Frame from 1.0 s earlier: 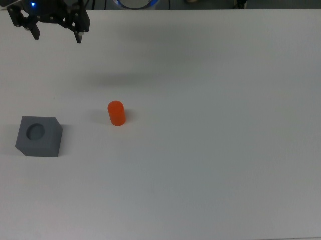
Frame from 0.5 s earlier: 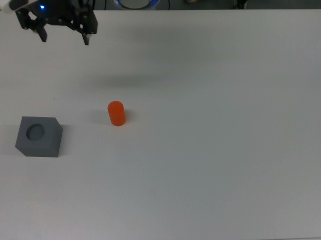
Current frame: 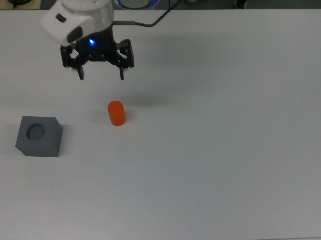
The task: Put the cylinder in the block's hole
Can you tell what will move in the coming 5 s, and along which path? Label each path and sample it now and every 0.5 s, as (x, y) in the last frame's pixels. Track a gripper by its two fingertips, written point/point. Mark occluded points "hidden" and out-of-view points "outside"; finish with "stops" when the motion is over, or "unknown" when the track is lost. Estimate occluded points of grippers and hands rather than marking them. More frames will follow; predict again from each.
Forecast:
orange cylinder: (117, 113) (117, 113) (117, 113) (117, 113) (115, 114) (95, 112) (45, 105) (27, 111) (29, 117) (29, 122) (31, 126)
gripper: (84, 77)/(120, 77) (99, 91)/(132, 90) (99, 110)/(130, 108) (101, 112)/(126, 110) (109, 112)/(125, 111) (89, 113)/(107, 115) (35, 97)/(53, 103) (18, 105)/(36, 112) (21, 111)/(38, 117) (21, 116)/(38, 122) (16, 113)/(44, 123)

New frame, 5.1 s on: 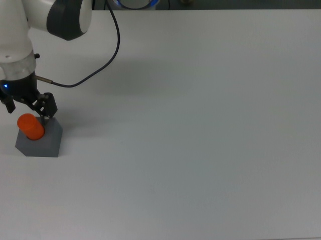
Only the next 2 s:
gripper: (14, 111)/(45, 122) (36, 88)/(71, 97) (61, 75)/(98, 80) (71, 74)/(108, 76) (68, 73)/(105, 76)

